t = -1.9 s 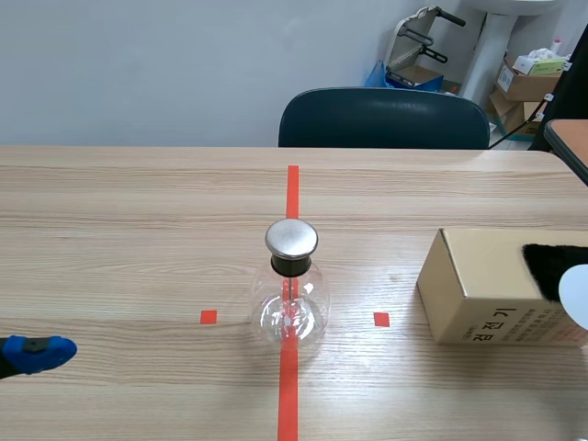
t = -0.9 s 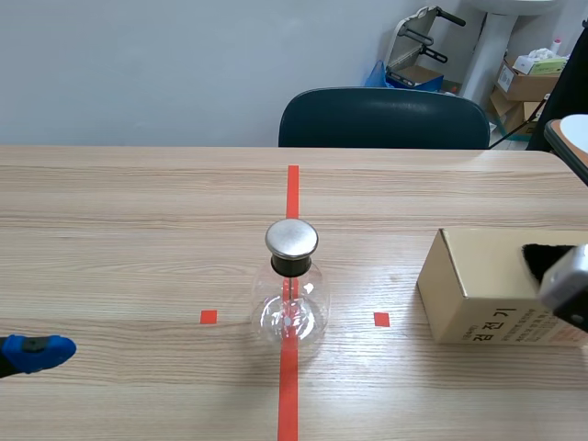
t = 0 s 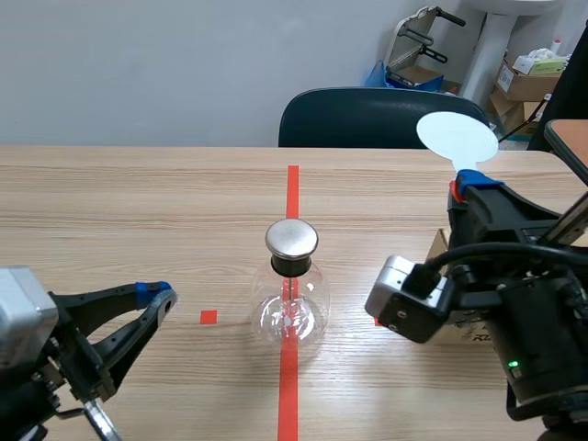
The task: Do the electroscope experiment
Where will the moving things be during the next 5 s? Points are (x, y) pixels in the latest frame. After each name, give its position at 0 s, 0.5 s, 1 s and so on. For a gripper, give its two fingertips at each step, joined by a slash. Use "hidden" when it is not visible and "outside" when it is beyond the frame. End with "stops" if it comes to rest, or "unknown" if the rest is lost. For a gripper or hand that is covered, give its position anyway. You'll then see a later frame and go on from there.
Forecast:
white round paddle: (458, 141) (433, 169) (425, 189) stops
robot's left gripper: (173, 297)/(173, 297) (200, 314)/(200, 314) (234, 328)/(234, 328) (242, 335)/(242, 335) (229, 329)/(229, 329) (228, 330)/(228, 330) (228, 330)/(228, 330) (228, 330)/(228, 330) (228, 331)/(228, 331) (228, 331)/(228, 331) (229, 324)/(229, 324)
robot's right gripper: (463, 191)/(464, 190) (433, 215)/(434, 214) (425, 233)/(426, 232) stops

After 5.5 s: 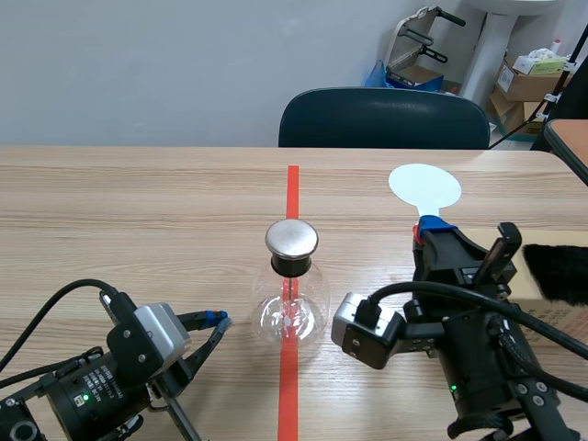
white round paddle: (425, 190) (425, 190) (381, 195) (297, 220) (317, 213) (356, 202) (430, 191) (382, 198) (312, 216) (287, 227) (357, 206)
robot's left gripper: (229, 322)/(229, 322) (229, 322)/(229, 322) (229, 322)/(229, 322) (229, 323)/(229, 323) (229, 323)/(229, 323) (231, 328)/(231, 328) (231, 328)/(231, 328) (232, 329)/(232, 329) (235, 340)/(235, 340) (232, 332)/(232, 332) (229, 324)/(229, 324)
robot's right gripper: (425, 233)/(426, 232) (425, 233)/(426, 232) (387, 240)/(388, 238) (320, 269)/(320, 267) (315, 273)/(315, 271) (368, 246)/(368, 244) (445, 232)/(446, 231) (387, 240)/(388, 239) (321, 270)/(321, 269) (311, 277)/(311, 276) (364, 248)/(365, 247)

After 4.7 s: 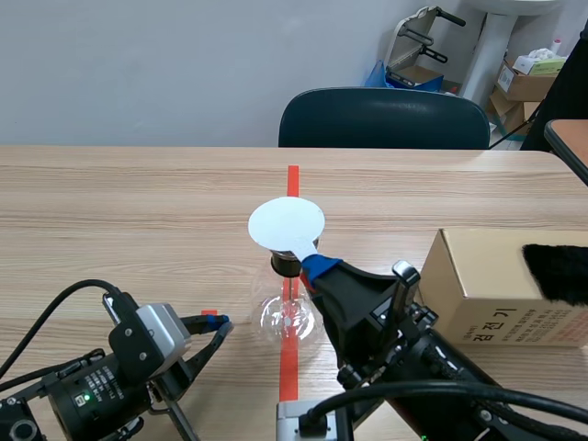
white round paddle: (288, 227) (402, 192) (467, 190) (467, 190) (467, 190) (467, 190) (465, 190) (454, 190) (443, 189) (368, 207) (293, 225)
robot's right gripper: (314, 275)/(314, 274) (407, 236)/(407, 235) (461, 232)/(461, 231) (461, 232)/(461, 231) (461, 232)/(461, 231) (461, 232)/(461, 231) (461, 232)/(461, 231) (461, 232)/(461, 231) (437, 233)/(438, 231) (329, 265)/(329, 264) (317, 273)/(317, 272)

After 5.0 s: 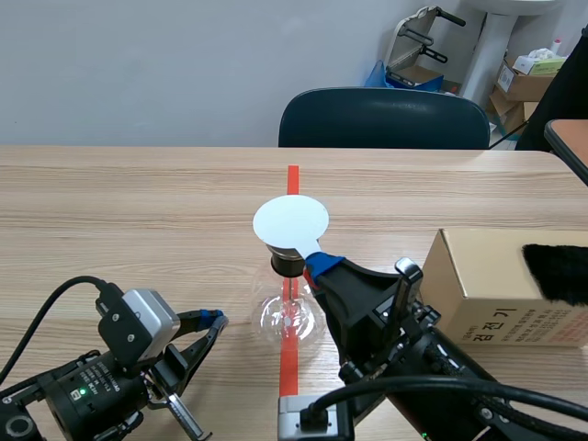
white round paddle: (293, 225) (293, 225) (293, 225) (293, 225) (293, 225) (293, 225) (293, 225) (298, 223) (311, 217) (324, 212) (402, 193)
robot's right gripper: (317, 273)/(317, 272) (317, 273)/(317, 272) (317, 273)/(317, 272) (317, 273)/(317, 272) (317, 273)/(317, 272) (317, 273)/(317, 272) (317, 273)/(317, 272) (317, 273)/(317, 272) (317, 273)/(317, 272) (330, 265)/(330, 264) (426, 233)/(427, 232)

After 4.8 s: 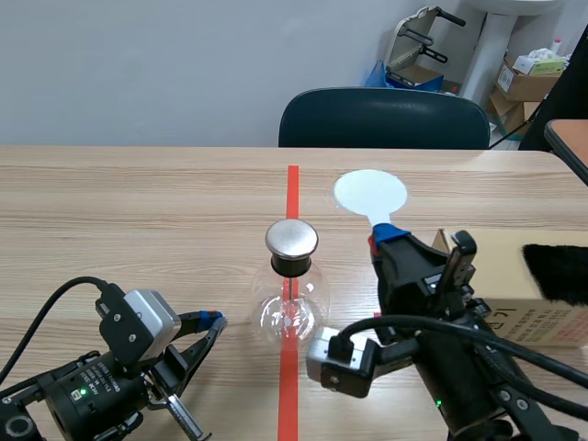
white round paddle: (371, 197) (449, 188) (334, 207) (285, 229) (301, 225) (375, 206) (424, 192) (377, 204) (329, 215) (319, 218) (366, 209)
robot's left gripper: (225, 322)/(225, 322) (225, 322)/(225, 322) (214, 311)/(234, 333) (219, 316)/(230, 327) (224, 322)/(224, 322) stops
robot's right gripper: (383, 241)/(384, 240) (444, 232)/(445, 231) (348, 255)/(348, 254) (310, 278)/(310, 277) (325, 268)/(325, 267) (421, 234)/(422, 233) (404, 237)/(405, 235) (312, 277)/(312, 276) (303, 284)/(303, 283) (362, 249)/(362, 248) (431, 233)/(432, 232)

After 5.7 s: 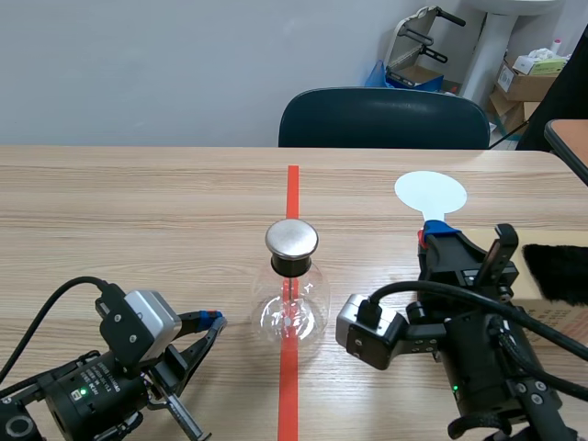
white round paddle: (431, 196) (431, 196) (431, 196) (431, 196) (431, 196) (431, 196) (431, 196) (435, 191) (456, 182) (491, 222) (512, 246)
robot's left gripper: (224, 322)/(224, 322) (224, 322)/(224, 322) (224, 322)/(224, 322) (224, 322)/(224, 322) (224, 322)/(224, 322) (224, 322)/(224, 322) (224, 322)/(224, 322) (222, 320)/(225, 323) (182, 338)/(201, 360) (149, 344)/(177, 386) (108, 321)/(157, 389)
robot's right gripper: (430, 238)/(430, 237) (430, 238)/(430, 237) (430, 238)/(430, 237) (430, 238)/(430, 237) (430, 238)/(430, 237) (430, 238)/(430, 237) (430, 238)/(430, 237) (430, 238)/(430, 236) (463, 230)/(464, 229) (534, 260)/(535, 259) (506, 309)/(506, 307)

